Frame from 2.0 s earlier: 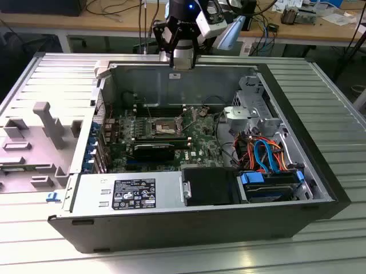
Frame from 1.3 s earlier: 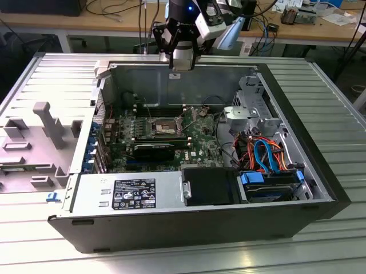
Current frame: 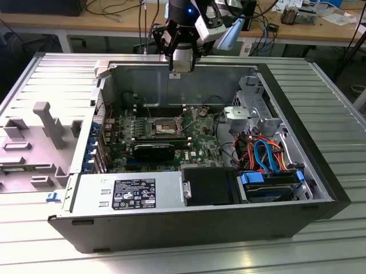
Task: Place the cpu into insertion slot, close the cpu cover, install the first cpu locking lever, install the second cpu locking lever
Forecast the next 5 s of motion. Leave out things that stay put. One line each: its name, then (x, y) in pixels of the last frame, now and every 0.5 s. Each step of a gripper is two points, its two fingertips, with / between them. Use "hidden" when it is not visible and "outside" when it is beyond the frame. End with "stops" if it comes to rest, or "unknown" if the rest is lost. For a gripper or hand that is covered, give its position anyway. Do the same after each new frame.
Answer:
silver square CPU chip: (182, 66) (181, 70) (181, 73) (181, 75) (181, 77) stops
gripper: (190, 69)/(172, 68) (190, 70)/(172, 70) (189, 77)/(172, 76) (189, 78)/(172, 77) (189, 79)/(172, 79) stops

